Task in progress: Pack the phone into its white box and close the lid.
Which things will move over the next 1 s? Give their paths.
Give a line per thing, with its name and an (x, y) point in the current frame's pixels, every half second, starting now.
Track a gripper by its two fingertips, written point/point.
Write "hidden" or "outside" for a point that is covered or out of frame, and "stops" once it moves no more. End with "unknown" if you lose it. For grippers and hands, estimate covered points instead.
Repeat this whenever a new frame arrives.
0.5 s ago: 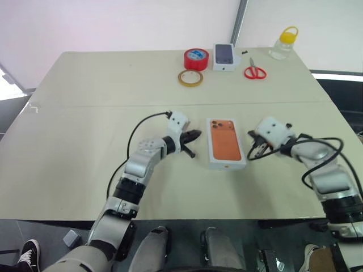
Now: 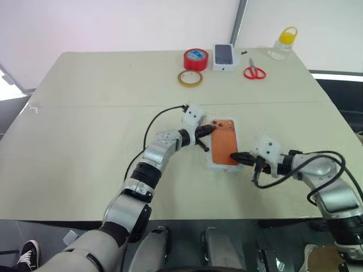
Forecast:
left gripper: (216, 126)/(214, 129) (214, 130)/(213, 133) (184, 128)/(183, 131)
right gripper: (230, 155)/(231, 157) (227, 152)/(229, 155) (227, 138)/(229, 140)

